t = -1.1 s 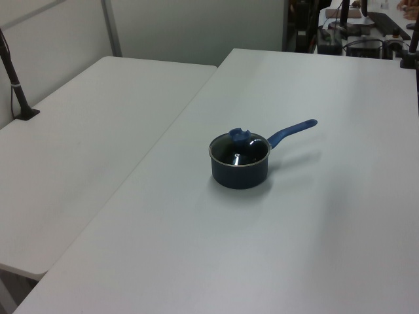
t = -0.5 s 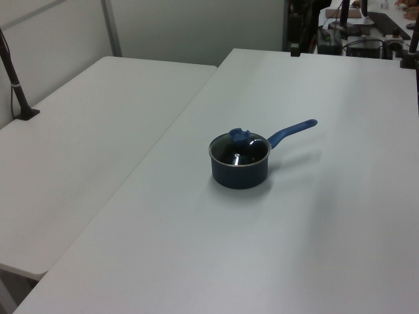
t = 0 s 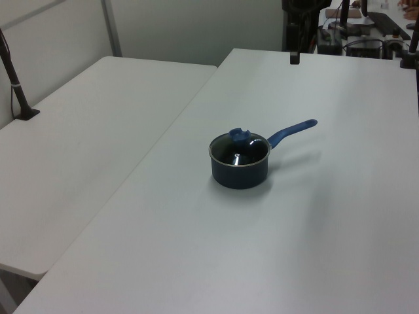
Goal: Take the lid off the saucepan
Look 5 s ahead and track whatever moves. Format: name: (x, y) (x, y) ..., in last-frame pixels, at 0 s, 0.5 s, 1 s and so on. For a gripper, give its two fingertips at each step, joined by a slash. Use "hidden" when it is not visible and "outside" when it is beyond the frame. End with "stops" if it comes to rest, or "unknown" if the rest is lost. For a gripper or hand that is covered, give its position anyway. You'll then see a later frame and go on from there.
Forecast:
glass lid with blue knob: (240, 148) (240, 148) (240, 148) (240, 148) (240, 148) (240, 148) (239, 147) (238, 142) (236, 122) (262, 104) (281, 114)
gripper: (302, 48)/(295, 64) (303, 53)/(295, 68) (302, 54)/(295, 69) (273, 75)/(264, 90) (259, 99)/(249, 114) (247, 123)/(238, 139) (244, 131)/(238, 144) (242, 132)/(236, 144) (240, 111)/(233, 121) (268, 85)/(260, 93) (287, 102)/(280, 110)

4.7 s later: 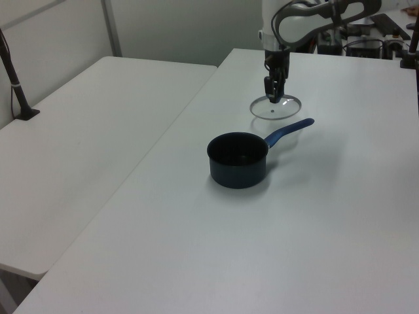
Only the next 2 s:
glass lid with blue knob: (276, 106) (285, 120) stops
gripper: (281, 95)/(274, 103) (291, 109)/(285, 117) (292, 110)/(286, 119) (289, 99)/(280, 111) (292, 61)/(281, 74)

